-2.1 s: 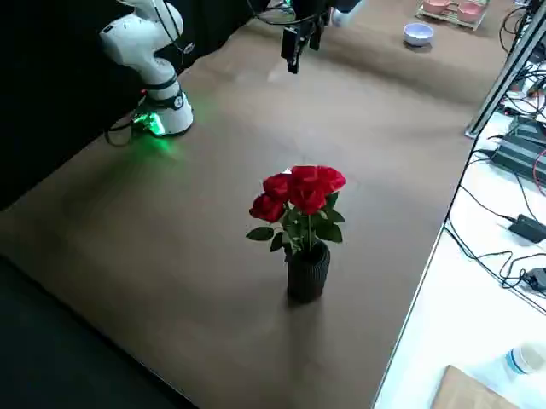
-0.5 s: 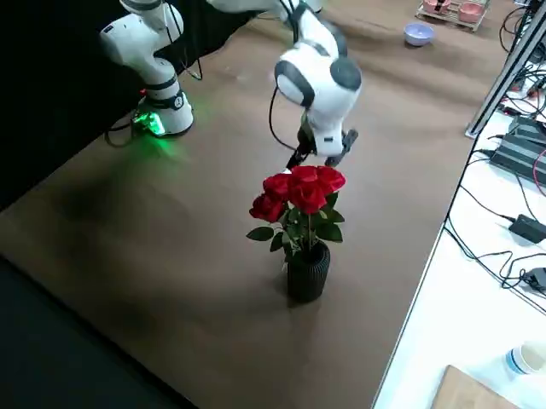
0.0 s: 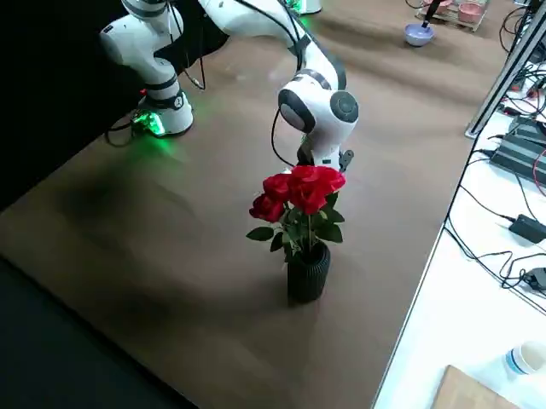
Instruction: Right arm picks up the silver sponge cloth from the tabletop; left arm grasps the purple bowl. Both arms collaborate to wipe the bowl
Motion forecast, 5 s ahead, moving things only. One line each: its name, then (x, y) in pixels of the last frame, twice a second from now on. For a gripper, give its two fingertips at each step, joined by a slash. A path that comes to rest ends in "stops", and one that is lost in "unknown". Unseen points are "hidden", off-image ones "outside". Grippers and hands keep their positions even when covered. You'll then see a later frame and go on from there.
purple bowl: (418, 34) (419, 34) (420, 35) (402, 44) (385, 53) (373, 63) (369, 75) (366, 86) (365, 91) stops
silver sponge cloth: (293, 183) (293, 183) (293, 183) (291, 177) (288, 170) (294, 156) (316, 124) (337, 93) (349, 84) (356, 85) (363, 86)
robot's left gripper: (423, 26)/(427, 19) (421, 29)/(423, 25) (421, 27)/(422, 27) (425, 25)/(425, 24) (400, 35)/(401, 35) (372, 60)/(372, 59) (369, 78)/(369, 77) stops
robot's right gripper: (292, 181)/(304, 165) (290, 184)/(299, 173) (288, 183)/(294, 174) (288, 182)/(291, 178) (286, 178)/(286, 178) (295, 153)/(296, 153) (315, 98)/(316, 97) (344, 84)/(344, 83) (359, 81)/(359, 80) (363, 85)/(364, 84) (359, 89)/(360, 88)

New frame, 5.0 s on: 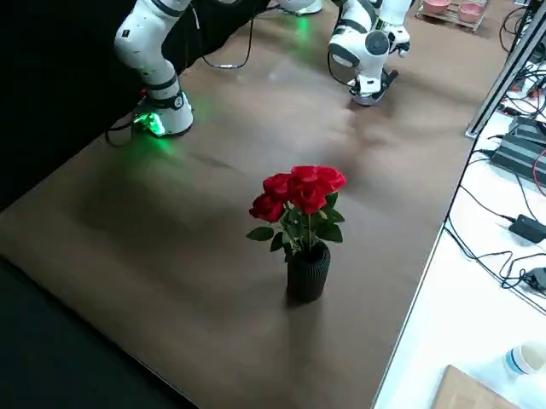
purple bowl: (366, 93) (367, 92) (367, 92) (366, 93) (365, 93) (364, 94) hidden hidden hidden (414, 37) (413, 36)
silver sponge cloth: (363, 86) (366, 88) (367, 89) (367, 90) (366, 90) (365, 90) (353, 102) (340, 116) hidden hidden hidden
robot's left gripper: (369, 79)/(369, 79) (369, 79)/(369, 79) (369, 80)/(370, 79) (369, 80)/(369, 80) (367, 80)/(367, 80) (367, 81)/(367, 80) (368, 82)/(368, 81) (377, 78)/(377, 78) (403, 46)/(404, 45) (420, 25)/(421, 25) (417, 28)/(417, 28)
robot's right gripper: (359, 89)/(360, 88) (361, 91)/(361, 91) (372, 92)/(373, 91) (363, 95)/(363, 95) (353, 91)/(353, 91) (357, 97)/(357, 96) (359, 94)/(359, 94) (341, 113)/(341, 112) (307, 175)/(307, 175) (301, 184)/(304, 180) (317, 169)/(330, 148)

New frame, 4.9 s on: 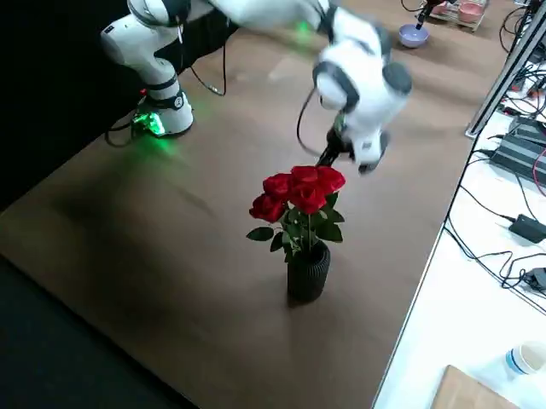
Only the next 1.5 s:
robot's left gripper: (417, 28)/(417, 28) (419, 28)/(423, 24) outside outside
robot's right gripper: (312, 178)/(323, 159) (313, 76)/(329, 53) (311, 56)/(329, 34) (297, 44)/(316, 23)

